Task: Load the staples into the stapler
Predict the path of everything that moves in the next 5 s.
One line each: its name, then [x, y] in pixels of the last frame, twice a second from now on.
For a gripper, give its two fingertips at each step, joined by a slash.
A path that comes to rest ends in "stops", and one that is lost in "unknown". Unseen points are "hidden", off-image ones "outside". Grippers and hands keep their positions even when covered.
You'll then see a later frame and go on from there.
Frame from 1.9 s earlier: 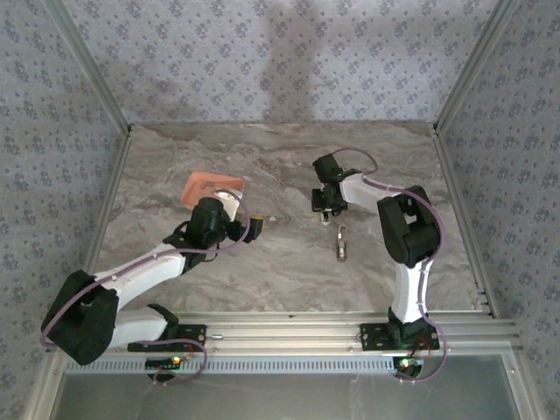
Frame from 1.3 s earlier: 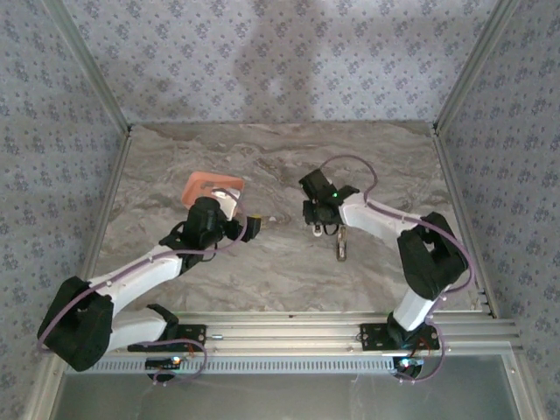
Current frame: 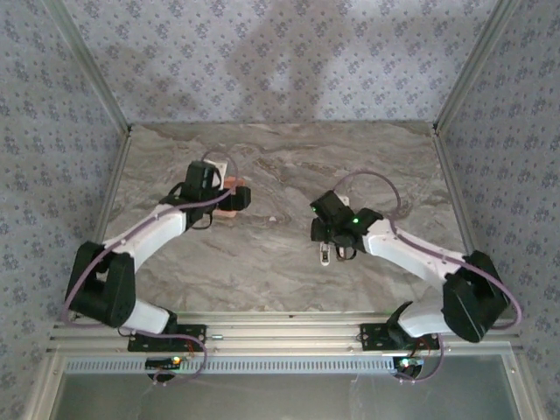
orange plastic tray: [213, 193] [213, 193] [227, 198] [246, 202] [254, 204] [254, 204] [256, 204] [259, 211] [261, 218] stops
grey staple strip: hidden hidden hidden [250, 209] [250, 209] [250, 209] [250, 208] [253, 214] [256, 220] [256, 220] hidden
robot's left gripper: [220, 193]/[247, 194] [230, 193]/[253, 194] [251, 206]/[272, 208] [280, 209]/[300, 211] [230, 198]/[252, 194] [223, 219]/[243, 212] [229, 219]/[247, 210] [235, 212]/[253, 204] [241, 219]/[259, 212] [205, 222]/[227, 213] [185, 236]/[208, 224]
robot's right gripper: [318, 231]/[335, 232] [310, 222]/[326, 222] [314, 225]/[330, 225] [316, 225]/[331, 225] [286, 198]/[302, 195] [273, 186]/[286, 184] [267, 189]/[277, 188] [270, 209]/[280, 207] [278, 227]/[289, 224] [264, 215]/[275, 207] [252, 223]/[260, 216]

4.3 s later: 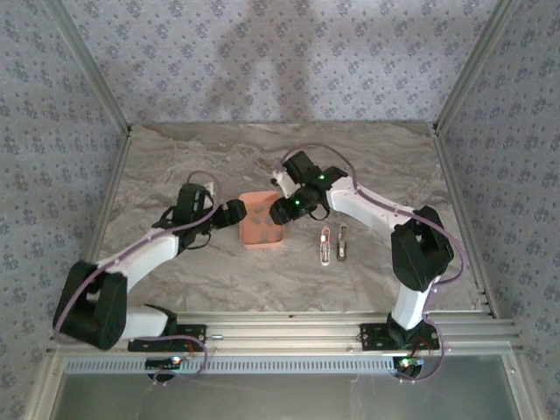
grey staple strip: [256, 220] hidden hidden hidden hidden hidden hidden hidden hidden hidden [300, 279]
robot's left gripper: [223, 216]/[243, 209] [186, 233]/[209, 221] [184, 236]/[206, 224] [183, 237]/[206, 225] [183, 237]/[205, 225] [193, 235]/[214, 225] [209, 235]/[230, 229] stops
robot's right gripper: [275, 218]/[288, 212] [254, 222]/[262, 214] [251, 222]/[258, 215] [251, 222]/[258, 216] [254, 219]/[258, 215] [261, 211]/[264, 209] [288, 257]/[291, 255] [297, 274]/[302, 272] [294, 275]/[302, 271] [296, 276]/[303, 273] [299, 273]/[303, 271]

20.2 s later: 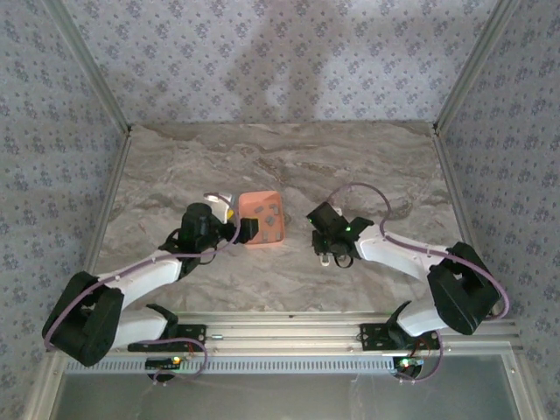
robot's left gripper: [234, 212]/[257, 219] [217, 211]/[242, 214] [192, 216]/[215, 211] [188, 220]/[211, 213] [185, 221]/[209, 214] [185, 223]/[208, 216] [185, 225]/[208, 218] [185, 225]/[208, 217] stops
robot's right gripper: [320, 244]/[327, 244] [298, 227]/[308, 225] [267, 220]/[276, 212] [264, 222]/[272, 214] [262, 221]/[270, 212] [264, 220]/[272, 211] [266, 222]/[272, 214] [267, 220]/[272, 215] [267, 219]/[271, 215] [271, 219]/[274, 215] [290, 246]/[293, 241]

